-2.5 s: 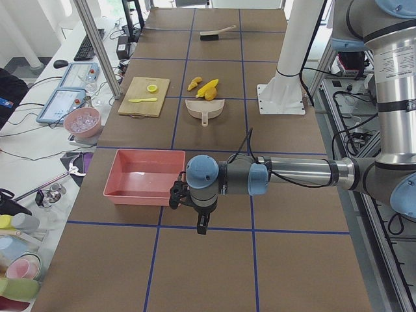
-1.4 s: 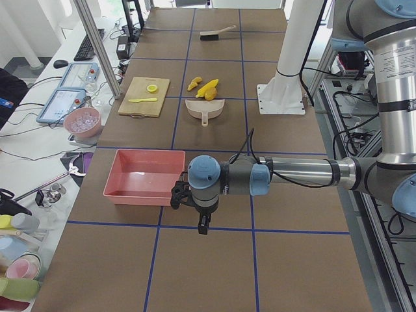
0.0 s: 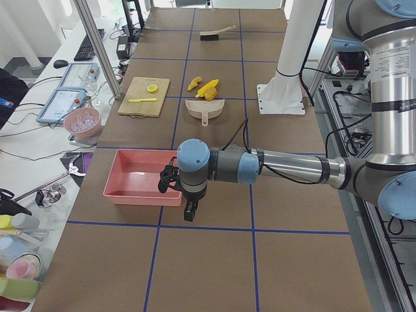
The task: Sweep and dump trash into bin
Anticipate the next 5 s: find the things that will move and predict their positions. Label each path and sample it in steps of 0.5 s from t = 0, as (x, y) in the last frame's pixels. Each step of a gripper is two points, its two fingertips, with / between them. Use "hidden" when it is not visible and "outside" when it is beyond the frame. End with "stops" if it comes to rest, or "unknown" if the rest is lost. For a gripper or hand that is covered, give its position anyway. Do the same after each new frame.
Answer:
robot's left gripper: (192, 216)/(198, 194) (185, 206)/(193, 184) (170, 175)/(182, 156) (164, 148)/(178, 133) (175, 111)/(192, 102) (189, 95)/(206, 92) (193, 96)/(210, 92) (191, 103)/(208, 101) (191, 110)/(208, 110) (196, 113)/(211, 111) (199, 114)/(214, 112)
robot's right gripper: (211, 4)/outside (211, 4)/outside (211, 4)/outside (209, 4)/outside (208, 7)/(208, 2) (212, 12)/(212, 6) (224, 16)/(224, 11) (229, 21)/(227, 16) (229, 27)/(227, 21) (230, 31)/(229, 26) (231, 32)/(230, 27)

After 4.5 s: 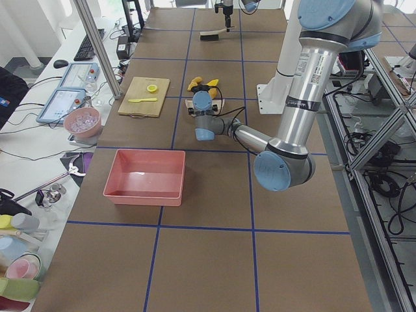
hand brush with black bristles: (214, 34) (214, 33) (214, 32) (214, 31) (213, 39) (211, 48) (213, 56) (214, 65) (214, 76) (214, 83) (214, 87)
yellow corn cob: (207, 88) (207, 88) (207, 88) (207, 88) (207, 88) (207, 88) (207, 88) (207, 88) (207, 88) (206, 93) (205, 99)
brown toy potato: (211, 94) (211, 94) (211, 94) (211, 94) (211, 94) (211, 94) (211, 94) (211, 94) (211, 94) (212, 97) (214, 101)
robot's right gripper: (230, 31)/(229, 26) (231, 32)/(230, 27) (232, 31)/(231, 29) (232, 29)/(231, 27) (230, 31)/(229, 30) (229, 44)/(229, 42) (231, 57)/(231, 55) (234, 66)/(234, 64) (234, 75)/(234, 73) (236, 81)/(236, 79) (235, 86)/(235, 84)

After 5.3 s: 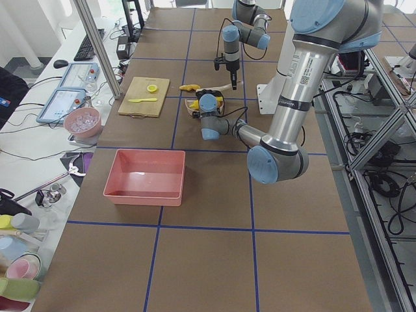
hand brush with black bristles: (214, 90) (207, 82) (201, 77) (198, 77) (198, 79) (202, 85) (206, 89) (205, 84) (200, 70) (195, 55) (197, 42)
toy ginger root: (190, 87) (190, 87) (190, 87) (190, 87) (191, 90) (193, 96) (195, 100) stops
robot's right gripper: (234, 89)/(234, 86) (227, 81)/(227, 79) (220, 70)/(220, 67) (216, 70)/(216, 67) (215, 76)/(215, 74) (222, 83)/(222, 80) (226, 87)/(226, 85) (228, 89)/(227, 87) (218, 77)/(217, 74) (213, 47)/(213, 45) (215, 33)/(214, 30)

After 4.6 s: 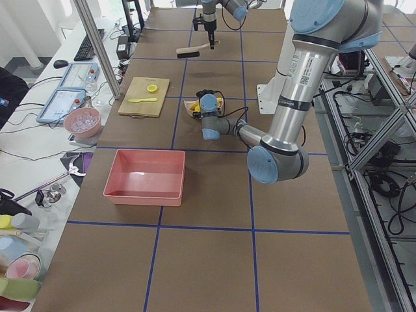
beige dustpan: (203, 110) (203, 107) (198, 104) (185, 100) (171, 98) (159, 100) (150, 116) (150, 128) (156, 132) (159, 126) (159, 113)
hand brush with black bristles: (193, 51) (198, 38) (203, 31) (207, 31) (210, 31) stops
yellow corn cob: (206, 105) (205, 103) (200, 101) (187, 97) (174, 95) (160, 96) (148, 112) (144, 132) (145, 160) (145, 173) (144, 170)
brown toy potato: (216, 105) (215, 103) (214, 101) hidden hidden (171, 96) (158, 107) (159, 125) (154, 162) (144, 185) (134, 185)
toy ginger root: (198, 104) (196, 102) (191, 100) (179, 95) (165, 95) (150, 101) (140, 123) (144, 147) (158, 178) (166, 194) (166, 194)
robot's left gripper: (199, 116)/(213, 114) (203, 115)/(209, 115) (203, 114)/(209, 114) (195, 110)/(200, 109) (183, 108)/(188, 106) (173, 112)/(177, 107) (166, 121)/(168, 115) (171, 126)/(169, 119) (175, 119)/(170, 115) (177, 114)/(172, 109) (177, 110)/(175, 103)
robot's right gripper: (213, 41)/(213, 39) (215, 31)/(215, 28) (221, 28)/(221, 26) (226, 27)/(225, 25) (227, 28)/(227, 27) (228, 29)/(227, 27) (228, 30)/(227, 27) (224, 26)/(223, 21) (219, 18)/(218, 13) (214, 7)/(213, 1) (216, 3)/outside

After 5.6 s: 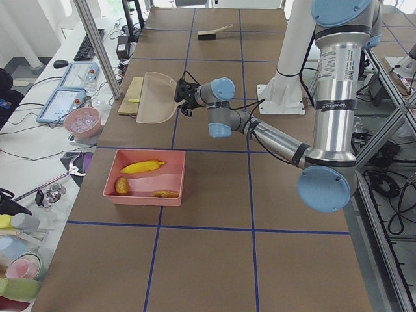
beige dustpan: (159, 98) (162, 91) (171, 93) (183, 96) (199, 101) (209, 104) (207, 105) stops
robot's left gripper: (179, 107)/(180, 100) (175, 104)/(180, 100) (172, 104)/(178, 104) (194, 106)/(200, 105) (210, 109)/(216, 109) (206, 112)/(212, 112) (202, 115)/(208, 115) stops

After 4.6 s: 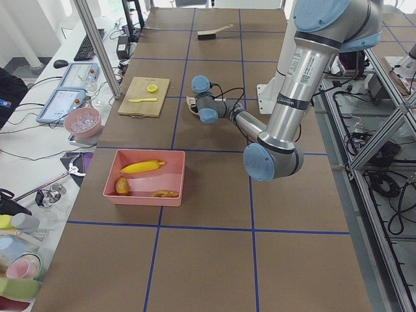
robot's left gripper: (202, 114)/(208, 114) (202, 114)/(207, 114) (201, 115)/(207, 115) (199, 114)/(209, 114) (189, 109)/(205, 110) (169, 115)/(185, 115) (167, 137)/(180, 129) (176, 172)/(183, 153) (188, 217)/(192, 194) (198, 230)/(200, 207) (200, 232)/(201, 208)

